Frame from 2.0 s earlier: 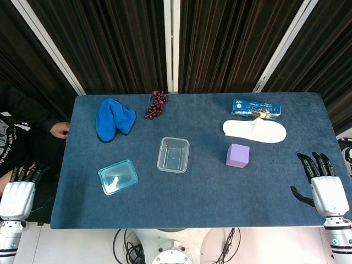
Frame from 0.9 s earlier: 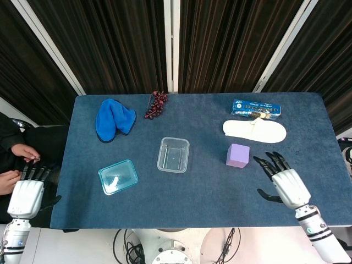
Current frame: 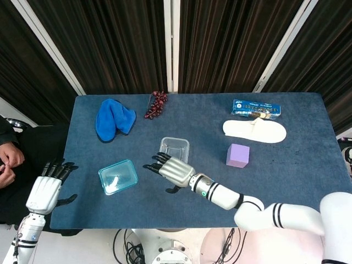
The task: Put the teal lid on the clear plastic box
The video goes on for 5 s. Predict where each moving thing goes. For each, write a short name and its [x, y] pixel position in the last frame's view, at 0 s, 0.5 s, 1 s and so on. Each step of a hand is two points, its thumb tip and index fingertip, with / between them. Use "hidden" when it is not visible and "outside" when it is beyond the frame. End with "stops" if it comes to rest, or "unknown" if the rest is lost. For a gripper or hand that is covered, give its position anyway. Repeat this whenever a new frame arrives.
clear plastic box: [173, 155] [180, 152] [189, 149] [193, 149] [194, 149] [184, 155] [181, 158] [180, 158] [175, 154] stops
left robot hand: [77, 195]/[78, 167] [76, 195]/[77, 168] [78, 196]/[79, 168] [80, 195]/[80, 167] [78, 195]/[78, 167] [78, 194]/[79, 166] [82, 194]/[83, 166] [96, 195]/[104, 168] [117, 197]/[132, 167] [116, 193]/[130, 162] [103, 187]/[113, 156]
right robot hand: [166, 190]/[143, 166] [174, 187]/[151, 164] [192, 183]/[170, 159] [202, 172]/[187, 144] [207, 156]/[199, 129] [198, 159]/[187, 131] [212, 164]/[198, 133] [198, 171]/[182, 140] [189, 169]/[175, 137] [217, 162]/[207, 126] [238, 164]/[233, 126]

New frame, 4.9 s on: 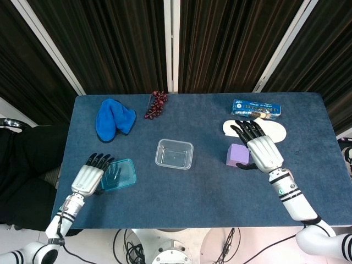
teal plastic lid: [118, 175] [118, 175] [118, 175] [125, 175] [133, 176] [134, 177] [134, 177] [135, 179] [133, 170] [156, 155] [167, 154]
left robot hand: [104, 190]/[114, 159] [100, 176]/[109, 145] [95, 172]/[103, 140] [107, 171]/[116, 140] [120, 173]/[132, 143] [126, 194]/[138, 161] [127, 194]/[136, 160] [128, 195]/[137, 163] [123, 186]/[135, 154] [145, 170]/[158, 137] [156, 168]/[170, 136]
right robot hand: [237, 164]/[230, 126] [244, 166]/[242, 127] [248, 168]/[247, 129] [251, 168]/[251, 129] [256, 168]/[258, 129] [257, 168]/[259, 129] [260, 168]/[263, 129] [262, 169]/[265, 130] [263, 169]/[268, 130] [266, 169]/[271, 129] [268, 171]/[274, 131]

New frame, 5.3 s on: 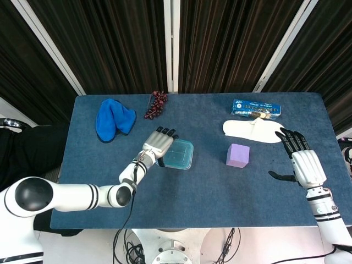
left robot hand: [163, 167]/[178, 136] [164, 167]/[176, 135] [168, 169]/[178, 137] [168, 169]/[178, 137] [168, 170]/[179, 138] [167, 169]/[178, 137] [166, 169]/[177, 137] [167, 169]/[179, 136] [163, 171]/[178, 139] [158, 173]/[173, 144] [157, 175]/[172, 145]

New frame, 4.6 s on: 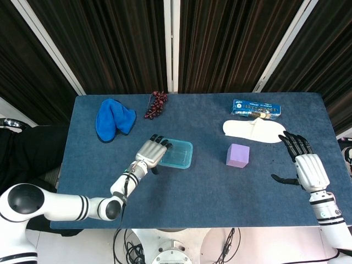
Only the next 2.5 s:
left robot hand: [157, 174]/[172, 145] [157, 175]/[173, 145] [152, 182]/[169, 154] [148, 188]/[166, 161] [136, 168]/[145, 139] [87, 163]/[83, 131]
right robot hand: [271, 175]/[278, 135] [272, 175]/[281, 135] [272, 176]/[280, 136] [272, 177]/[279, 136] [277, 176]/[284, 136] [287, 180]/[297, 140]

